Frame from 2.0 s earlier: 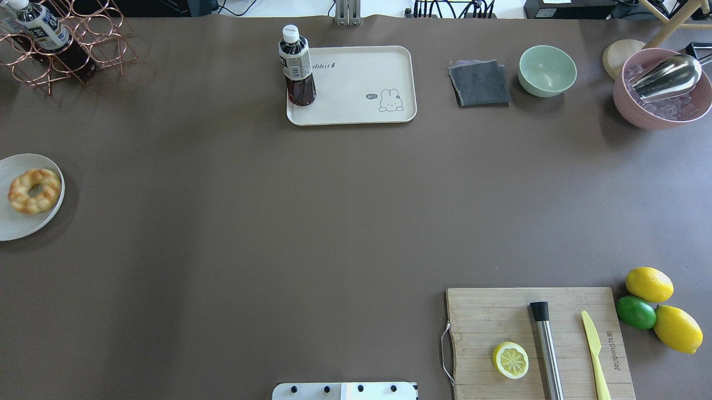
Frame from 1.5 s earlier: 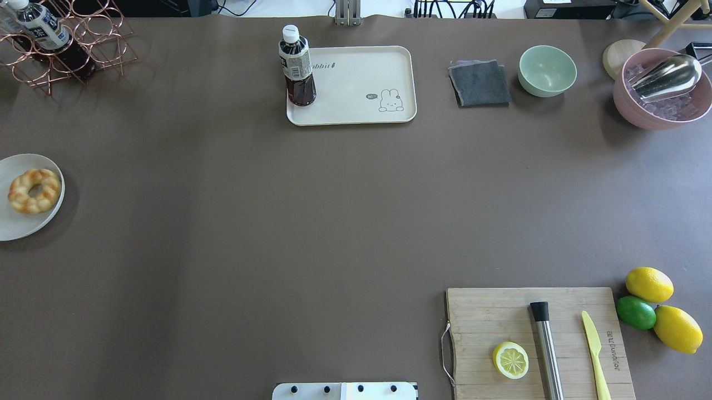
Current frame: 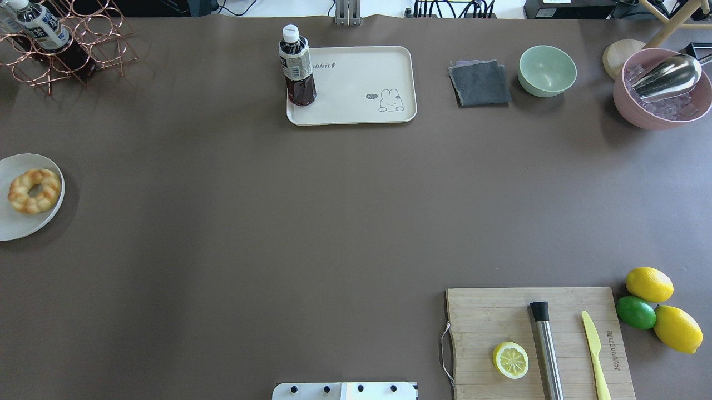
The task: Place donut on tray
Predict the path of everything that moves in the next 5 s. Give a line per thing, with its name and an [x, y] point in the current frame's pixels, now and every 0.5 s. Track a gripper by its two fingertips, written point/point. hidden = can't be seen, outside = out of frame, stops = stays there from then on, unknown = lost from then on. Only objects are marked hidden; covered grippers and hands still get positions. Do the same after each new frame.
golden braided donut: [34, 191] [34, 191] [34, 191] [34, 191] [34, 191] [34, 191] [34, 191] [48, 182] [70, 167] [115, 148] [192, 133]
round white plate: [18, 197] [18, 197] [18, 197] [18, 197] [18, 197] [18, 197] [18, 197] [31, 188] [51, 174] [97, 156] [178, 144]
robot's left gripper: outside outside outside outside outside outside outside outside outside [38, 154]/[39, 154] [130, 158]/[131, 158]
robot's right gripper: outside outside outside outside outside outside outside outside outside [688, 112]/outside [578, 92]/[622, 100]

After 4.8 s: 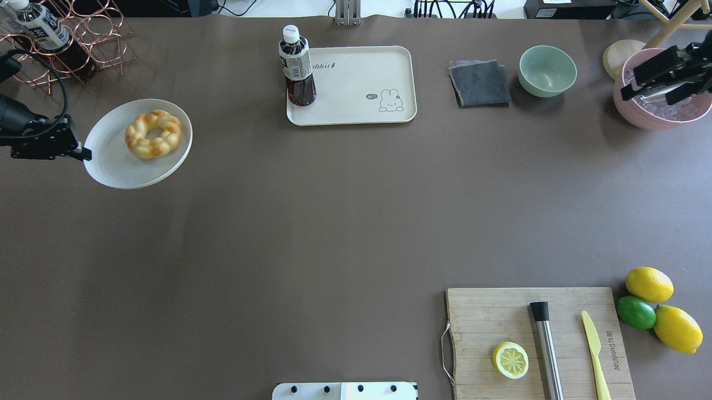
golden braided donut: [154, 134] [240, 131] [302, 138] [331, 142] [339, 150] [342, 152] [345, 154] [345, 154] [345, 154] [350, 155] [368, 140]
round white plate: [138, 143] [229, 144] [294, 153] [325, 158] [332, 165] [335, 167] [338, 170] [339, 172] [340, 174] [345, 175] [359, 157]
robot's left gripper: [87, 156]/[88, 156] [175, 162]/[176, 161] [245, 176]/[246, 176] [270, 181]/[271, 180] [278, 190]/[279, 189] [281, 193]/[282, 192] [280, 194]/[281, 193] [281, 194]/[282, 193] [281, 195]/[285, 192] [259, 201]/[294, 177] [227, 196]/[269, 164]
robot's right gripper: [626, 96]/[667, 99] [517, 100]/[562, 111] [414, 149]/[462, 163] [376, 190]/[422, 205] [367, 179]/[413, 197] [376, 171]/[419, 188] [388, 179]/[407, 186] [396, 186]/[398, 187] [394, 188]/[395, 188] [401, 191]/[402, 191] [414, 178]/[415, 179]

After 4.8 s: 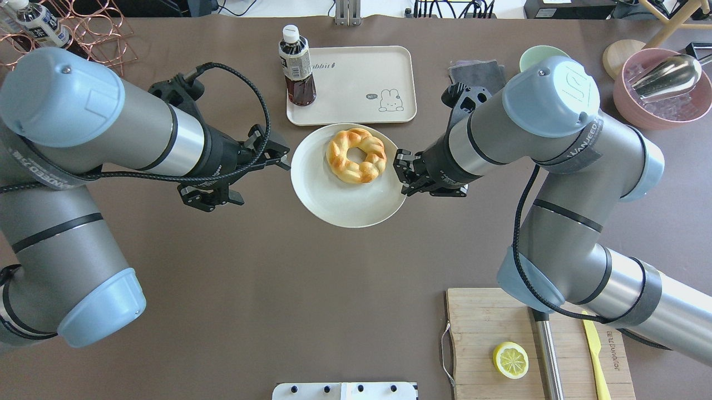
golden braided donut: [356, 156] [383, 119] [380, 70] [377, 70] [373, 74] [373, 76] stops
round white plate: [349, 176] [372, 134] [366, 77] [361, 75] [359, 79] [359, 81] stops
robot's left gripper: [240, 197]/[283, 166] [207, 202]/[250, 170] [186, 208]/[229, 176] [160, 213]/[205, 180] [156, 215]/[201, 182] [148, 217]/[193, 184] [67, 193]/[123, 169] outside outside outside outside
robot's right gripper: [405, 189]/[406, 190] [420, 156]/[421, 156] [398, 102]/[398, 102] [391, 102]/[392, 102] [387, 109]/[387, 109] [377, 83]/[390, 102] [400, 74]/[432, 100] [497, 90]/[540, 103] [638, 84]/[685, 88] outside outside

